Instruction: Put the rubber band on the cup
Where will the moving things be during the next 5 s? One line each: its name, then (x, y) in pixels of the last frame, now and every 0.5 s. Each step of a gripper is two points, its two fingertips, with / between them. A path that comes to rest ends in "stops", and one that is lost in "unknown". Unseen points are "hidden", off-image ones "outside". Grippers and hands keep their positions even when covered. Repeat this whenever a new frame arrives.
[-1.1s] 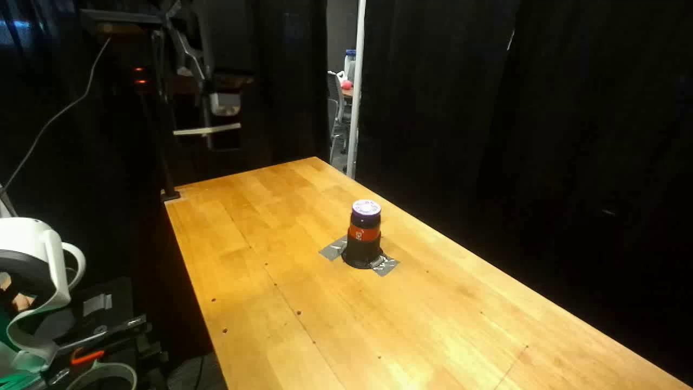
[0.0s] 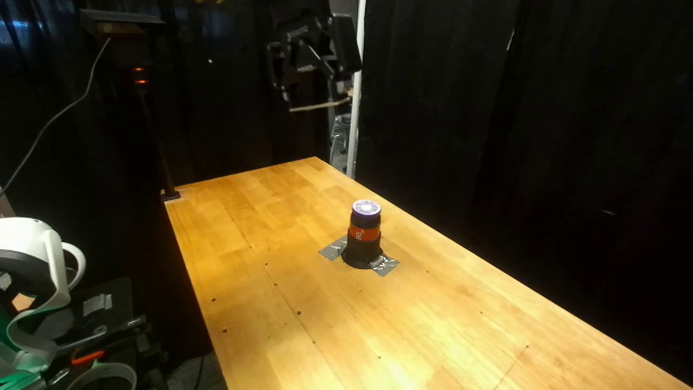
pale rubber band: (321, 105) (359, 145) (370, 175) (374, 201) (374, 213) (367, 217) (360, 223) (361, 223) (364, 219) stops
gripper: (344, 114)/(302, 118) (380, 154)/(350, 141) (386, 192)/(360, 175) (387, 213)/(363, 196) (389, 225)/(364, 207) (380, 229)/(355, 210) (366, 239)/(343, 219) (359, 240)/(347, 229) (353, 224)/(351, 223) (364, 214)/(362, 213) (354, 207)/(352, 207)

